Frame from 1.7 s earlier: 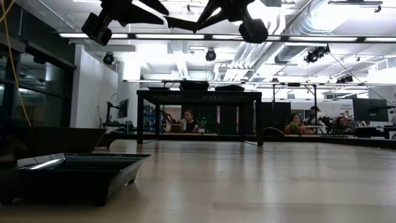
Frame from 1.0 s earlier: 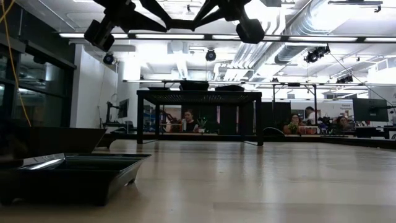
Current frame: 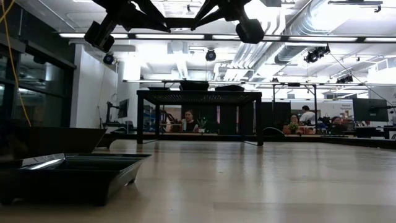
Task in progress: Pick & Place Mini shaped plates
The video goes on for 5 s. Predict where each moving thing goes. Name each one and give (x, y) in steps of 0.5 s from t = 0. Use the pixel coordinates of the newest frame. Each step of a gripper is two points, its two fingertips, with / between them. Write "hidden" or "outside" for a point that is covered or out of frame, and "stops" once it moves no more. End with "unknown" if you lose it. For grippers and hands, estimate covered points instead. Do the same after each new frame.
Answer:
small black square plate: (180, 23) (179, 21) (173, 29) (167, 40) (164, 51) (164, 48) (161, 57) (160, 73) (159, 84) stops
robot's left gripper: (167, 27)/(166, 28) (167, 29)/(166, 30) (162, 35)/(161, 35) (156, 39)/(156, 39) (157, 56)/(157, 56) (162, 50)/(162, 50) (162, 55)/(162, 55) (161, 73)/(161, 73) (161, 84)/(161, 84) stops
robot's right gripper: (192, 23)/(193, 24) (190, 17)/(194, 24) outside/(206, 13) outside/(238, 2) outside/(256, 10) (263, 5)/(268, 16) (265, 6)/(269, 17) stops

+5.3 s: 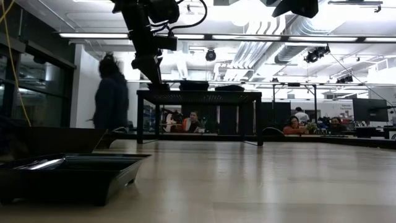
robot's left gripper: (160, 84)/(159, 86) (164, 71)/(163, 73) (164, 70)/(163, 70) (151, 63)/(150, 64) (111, 77)/(111, 77) (78, 106)/(81, 106) (70, 119)/(73, 120) (72, 129)/(74, 132) (69, 134)/(71, 137) stops
robot's right gripper: (267, 6)/(271, 17) (267, 6)/(271, 17) (267, 5)/(271, 17) outside/(273, 12) outside/(278, 5) outside/(278, 5) stops

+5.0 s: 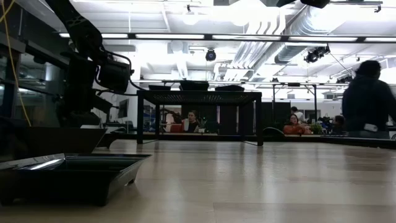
small black square plate: hidden hidden hidden hidden hidden (104, 102) (131, 71) (144, 38) (152, 18) (155, 34) (158, 50)
robot's left gripper: (69, 137)/(70, 139) (69, 138)/(70, 138) (70, 138)/(70, 138) (72, 129)/(72, 129) (81, 119)/(81, 119) (109, 98)/(109, 98) (135, 65)/(135, 65) (143, 29)/(143, 29) (151, 16)/(151, 16) (150, 29)/(150, 29) (150, 49)/(150, 49)

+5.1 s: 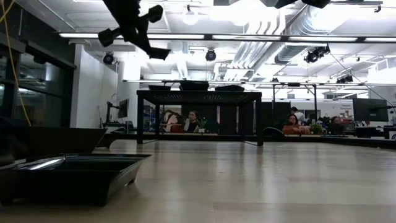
small black square plate: (158, 53) (159, 65) (160, 77) (160, 77) (161, 82) (161, 82) (160, 83) (160, 84) stops
robot's left gripper: (150, 53)/(150, 53) (151, 70)/(151, 70) (152, 76)/(152, 76) (152, 76)/(152, 76) (150, 82)/(150, 82) (153, 81)/(153, 81) (151, 82)/(151, 82) (152, 82)/(149, 83) (154, 81)/(148, 83) (151, 80)/(143, 83) (128, 70)/(121, 71)

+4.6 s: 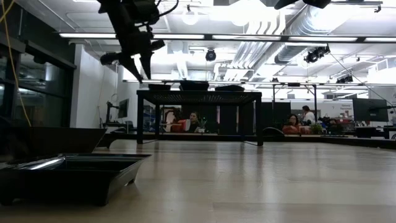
robot's left gripper: (149, 78)/(142, 81) (122, 70)/(115, 70) (105, 68)/(97, 67) (68, 81)/(59, 79) (46, 97)/(38, 97) (36, 122)/(26, 123) (40, 121)/(32, 123) (34, 129)/(25, 131) (33, 129)/(27, 131) (30, 130)/(30, 130) (39, 106)/(39, 106)

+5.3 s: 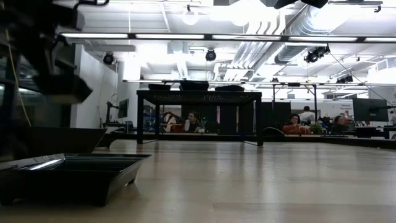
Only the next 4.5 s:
deep black mini dish: (63, 89) (90, 48) (126, 45) (162, 53) (184, 60) (194, 61) (196, 68) (195, 74) (194, 81) (194, 84)
robot's left gripper: (53, 78)/(53, 78) (83, 39)/(83, 39) (118, 36)/(118, 36) (160, 48)/(160, 48) (182, 59)/(182, 59) (187, 58)/(187, 58) (193, 68)/(193, 68) (189, 70)/(189, 70) (191, 78)/(191, 78) (191, 80)/(191, 80)

